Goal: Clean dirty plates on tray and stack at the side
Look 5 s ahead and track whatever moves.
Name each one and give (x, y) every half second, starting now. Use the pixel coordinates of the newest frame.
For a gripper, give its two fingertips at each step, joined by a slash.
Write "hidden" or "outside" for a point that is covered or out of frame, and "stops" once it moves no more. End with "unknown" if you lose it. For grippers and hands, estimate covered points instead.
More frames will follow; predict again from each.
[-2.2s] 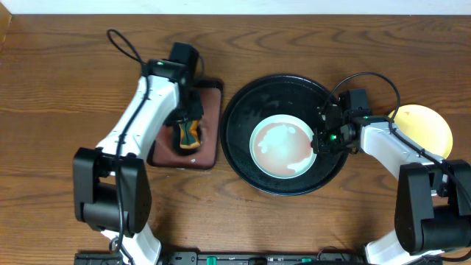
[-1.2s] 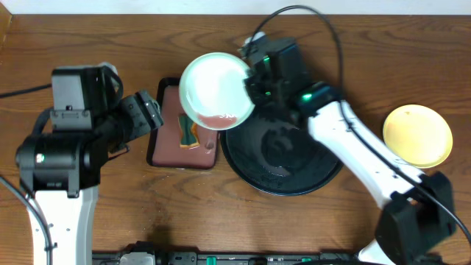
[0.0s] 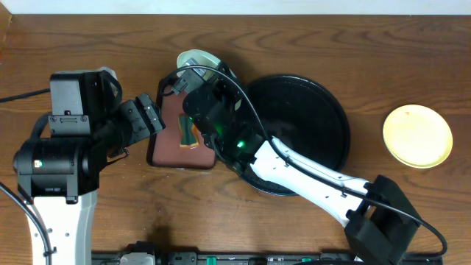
pale green plate: (208, 79) (206, 83) (199, 97) (194, 94) (196, 74) (197, 70) (241, 66) (296, 62) (346, 64) (376, 94) (405, 124)
robot's right gripper: (223, 63)/(223, 63) (221, 64)/(221, 64) (205, 78)/(205, 78) (203, 75)/(203, 75) (202, 51)/(202, 51) (201, 50)/(201, 50) (212, 45)/(212, 45) (257, 67)/(257, 67) (409, 79)/(409, 79) (451, 150)/(451, 150) (443, 109)/(453, 123)

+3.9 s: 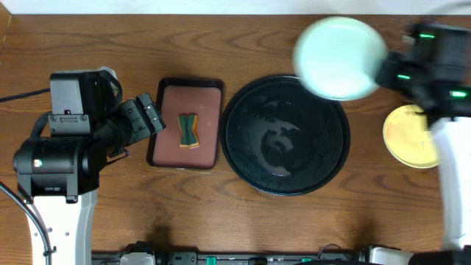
pale green plate: (340, 58) (370, 88) (399, 118) (417, 135) stops
robot's right gripper: (379, 63)/(379, 63) (449, 142)/(449, 142) (446, 122)/(454, 137) (362, 106)/(381, 111) (306, 129)/(324, 127) (283, 146)/(316, 125) (325, 166)/(368, 139) (346, 156)/(391, 147) (338, 151)/(381, 143) (334, 156)/(375, 148) (334, 156)/(375, 148)

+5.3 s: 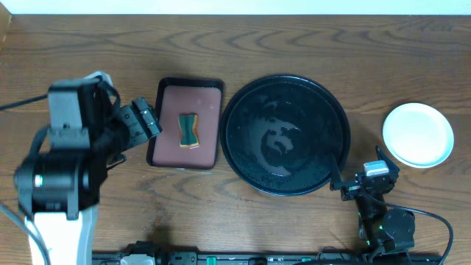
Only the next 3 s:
robot's left gripper: (118, 126)/(155, 110) (116, 115)/(153, 109) (127, 141)/(162, 140) (138, 151)/(170, 148) stops

